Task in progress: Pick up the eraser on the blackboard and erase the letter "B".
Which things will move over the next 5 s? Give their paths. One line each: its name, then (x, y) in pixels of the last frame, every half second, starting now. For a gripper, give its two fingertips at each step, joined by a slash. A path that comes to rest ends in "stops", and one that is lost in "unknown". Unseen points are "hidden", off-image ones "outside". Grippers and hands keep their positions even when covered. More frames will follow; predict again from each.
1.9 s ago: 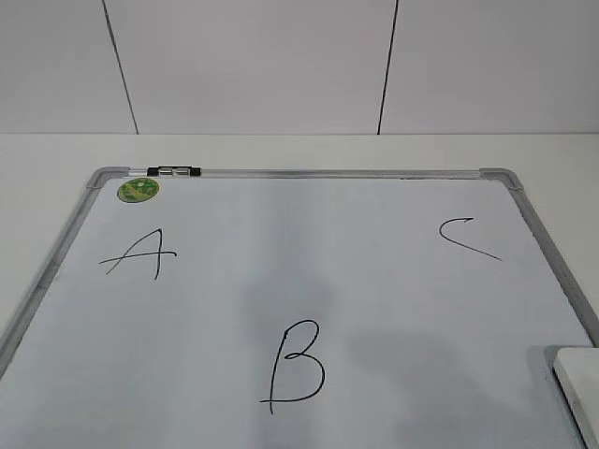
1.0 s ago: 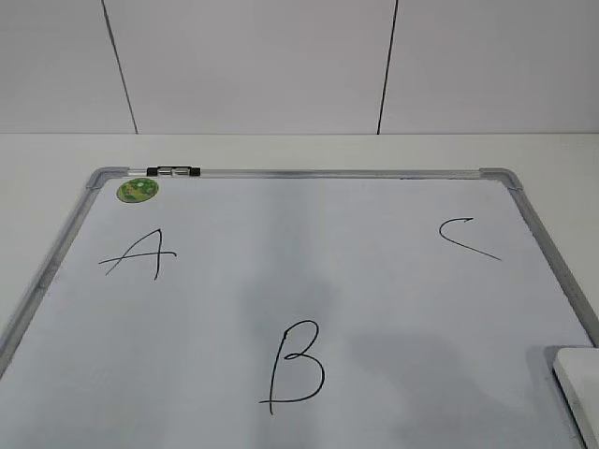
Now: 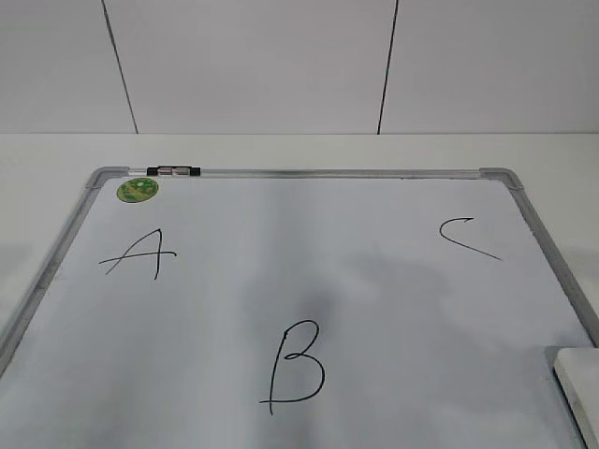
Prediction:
robot's left gripper: outside outside/(8, 249) (57, 201)/(80, 203) (87, 227)/(107, 229) (93, 239)/(107, 241) (100, 240)/(104, 240) stops
robot's right gripper: outside outside outside outside outside outside outside outside (590, 404)/outside (581, 412)/outside (580, 416)/outside

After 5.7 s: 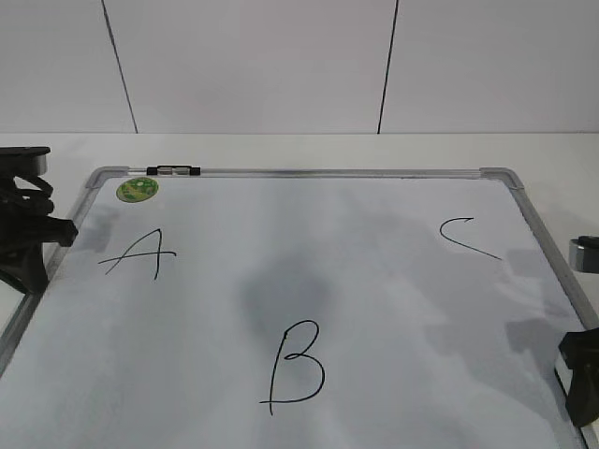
white eraser: (588, 402) (589, 396) (527, 353) (459, 325) (373, 339) (303, 393) (283, 402) (318, 364) (352, 326) (336, 341) (296, 382)
robot's right gripper: (583, 422)/outside (587, 414)/outside (579, 374)/outside (405, 311)/(454, 297) (337, 329)/(381, 311) (273, 376)/(318, 345) (211, 438)/(263, 396) (312, 324)/(357, 305) (348, 297)/(393, 284) (255, 374)/(303, 345) (221, 420)/(271, 379)

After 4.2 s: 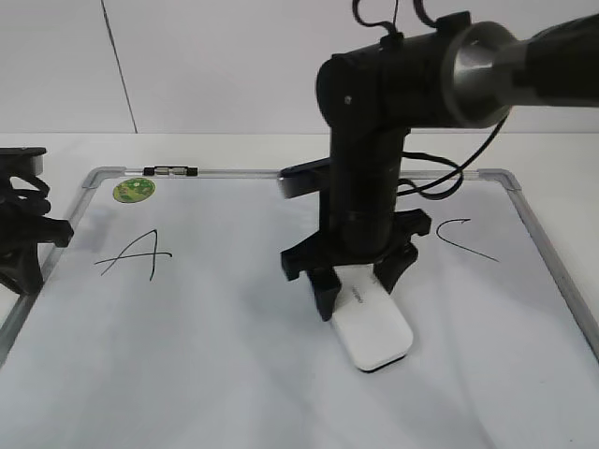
white eraser: (363, 313) (323, 355) (283, 396) (334, 342) (382, 286) (443, 265) (516, 291) (531, 291) (547, 292) (559, 292) (557, 293)
robot's right gripper: (328, 309)/(372, 293) (228, 409)/(278, 371) (234, 403)/(284, 366) (322, 313)/(367, 297) (337, 276)/(383, 262) (394, 222)/(443, 216) (488, 284)/(541, 280) (531, 271)/(582, 273) (531, 267)/(582, 270) (525, 282)/(574, 284) (522, 281)/(572, 283)

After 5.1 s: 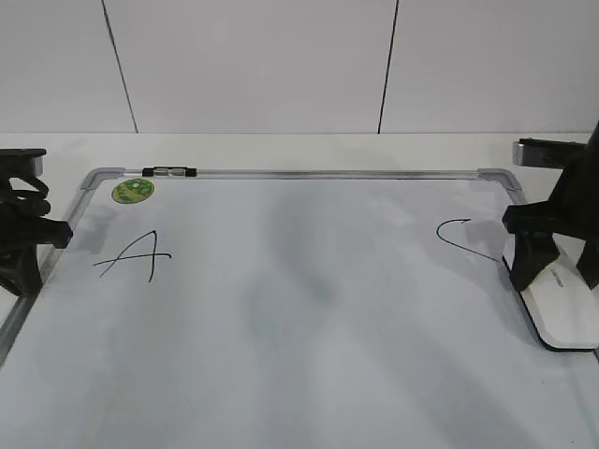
robot's left gripper: (97, 243)/(101, 244) (96, 244)/(100, 244) (94, 245)/(101, 245) (78, 233)/(104, 236) (18, 172)/(50, 176) outside outside stops
robot's right gripper: (521, 284)/(571, 286) (515, 272)/(577, 275) (517, 215)/(571, 222) (549, 150)/outside outside outside outside stops

